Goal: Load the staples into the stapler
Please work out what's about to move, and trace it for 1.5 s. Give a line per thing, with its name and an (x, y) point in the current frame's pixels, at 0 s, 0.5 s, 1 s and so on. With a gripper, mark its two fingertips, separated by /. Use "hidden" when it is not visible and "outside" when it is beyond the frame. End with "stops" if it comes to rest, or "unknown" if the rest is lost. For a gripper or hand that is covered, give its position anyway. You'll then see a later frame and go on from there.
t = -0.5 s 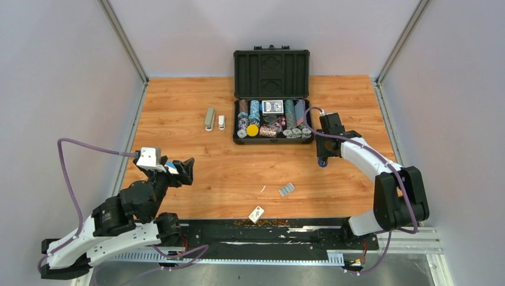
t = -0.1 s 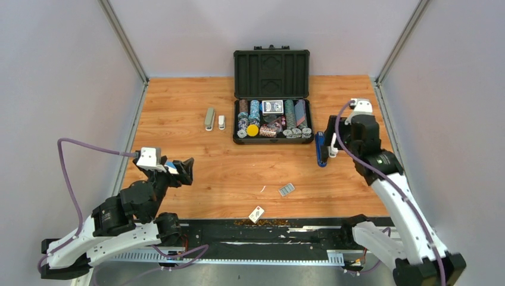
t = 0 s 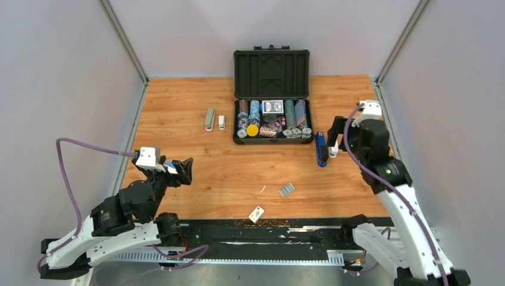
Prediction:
robot's left gripper: (166, 155)/(191, 158) (140, 149)/(166, 149) (144, 154)/(170, 153) (142, 153)/(169, 152)
robot's right gripper: (330, 131)/(354, 133) (377, 146)/(410, 154) (379, 158)/(412, 167) (379, 157)/(412, 167)

